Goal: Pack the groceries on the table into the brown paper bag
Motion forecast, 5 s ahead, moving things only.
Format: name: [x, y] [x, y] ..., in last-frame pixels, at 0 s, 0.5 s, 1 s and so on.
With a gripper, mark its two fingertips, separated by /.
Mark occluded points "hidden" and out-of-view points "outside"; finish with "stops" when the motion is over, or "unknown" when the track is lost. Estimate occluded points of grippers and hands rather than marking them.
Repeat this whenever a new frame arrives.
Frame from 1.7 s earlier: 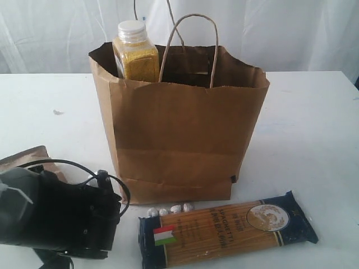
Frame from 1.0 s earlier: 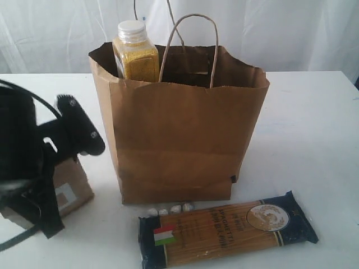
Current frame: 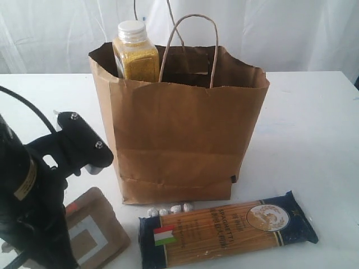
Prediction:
brown kraft pouch with orange label: [70, 235] [74, 231] [75, 230] [75, 230] [75, 230] [75, 230] [75, 230] [74, 230] [73, 232] [45, 154] [45, 57]
robot's left gripper: [47, 225]/[50, 228] [41, 214]/[69, 243] [38, 207]/[80, 247] [49, 200]/[92, 238] [55, 195]/[98, 233] [57, 194]/[100, 232] [57, 193]/[100, 230] [58, 207]/[97, 247] [62, 221]/[88, 250] [19, 156]/[52, 183] outside/[12, 44]

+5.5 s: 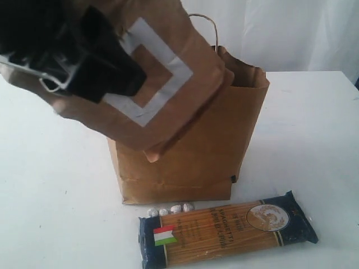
brown kraft pouch with orange label: [122, 64] [101, 90] [84, 126] [87, 193] [98, 239] [137, 249] [158, 238] [163, 238] [164, 234] [165, 225] [187, 198]
robot's left gripper: [99, 55]/[136, 79] [87, 86]/[118, 117] [70, 123]/[101, 154] [74, 182]/[96, 223] [83, 226]/outside [133, 251]/outside [155, 229]/outside [158, 232]/outside [162, 228]/outside [152, 225]/outside [114, 214]/outside
robot's right gripper: outside outside outside outside [353, 167]/outside [225, 210]/[249, 158] [218, 250]/[229, 178] outside/[212, 196] outside/[188, 233] outside/[175, 233] outside/[185, 237]

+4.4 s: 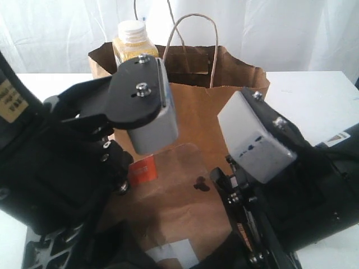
brown kraft pouch with orange label: [162, 229] [184, 201] [206, 174] [236, 127] [247, 80] [257, 33] [235, 30] [209, 38] [202, 49] [198, 62] [194, 80]
robot's left gripper: [153, 224]/outside [121, 212]/outside [92, 188]/[102, 221] [45, 155]/[46, 159] [16, 110]/[18, 112] [20, 146]/[22, 148] [28, 140]/[31, 142] stops
robot's right gripper: outside/[176, 233] outside/[184, 237] [190, 264]/[197, 215] [232, 154]/[256, 119] [319, 5]/outside outside [216, 22]/[250, 11] [187, 37]/[216, 26] [187, 50]/[214, 37] [185, 70]/[211, 58] [186, 69]/[217, 54]

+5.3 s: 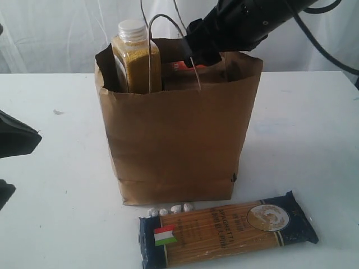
robot's left gripper: [29, 139]/[31, 142] [27, 129]/[30, 131] [40, 139]/[43, 140] [58, 134]/[61, 136] [11, 113]/[14, 114] [9, 124]/[12, 125] outside outside outside outside outside
robot's right gripper: [187, 62]/[219, 47] [223, 10]/outside outside [354, 93]/[356, 92] [351, 86]/[353, 84] [348, 84]/[350, 83] [348, 84]/[350, 82] [348, 84]/[350, 82] [348, 89]/[350, 87] [348, 96]/[350, 94] [347, 106]/[349, 105]

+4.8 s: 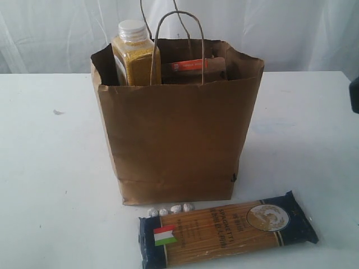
spaghetti packet: [225, 231] [225, 231] [225, 231] [225, 231] [225, 231] [230, 237] [235, 245] [242, 249] stops
robot's right gripper: [348, 95]/[350, 93] [321, 173]/[323, 171] [254, 197]/[256, 196] [220, 205]/[221, 204] [213, 208]/[215, 207] [208, 218]/[209, 217] [209, 247]/[210, 246] [232, 254]/[233, 253] [190, 220]/[214, 209] [183, 214]/[207, 204] [187, 215]/[208, 206]

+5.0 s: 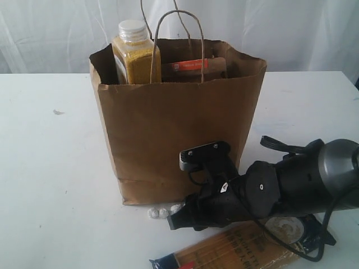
robot's right gripper: [187, 215]/[208, 206] [184, 216]/[205, 207] [182, 212]/[194, 206] [183, 221]/[191, 218] [180, 209]/[188, 205] [226, 15]/[235, 15] [249, 13]/[256, 11] [226, 47]/[233, 45] [229, 41]/[261, 32] [279, 49]/[314, 34] [242, 219]/[267, 194]

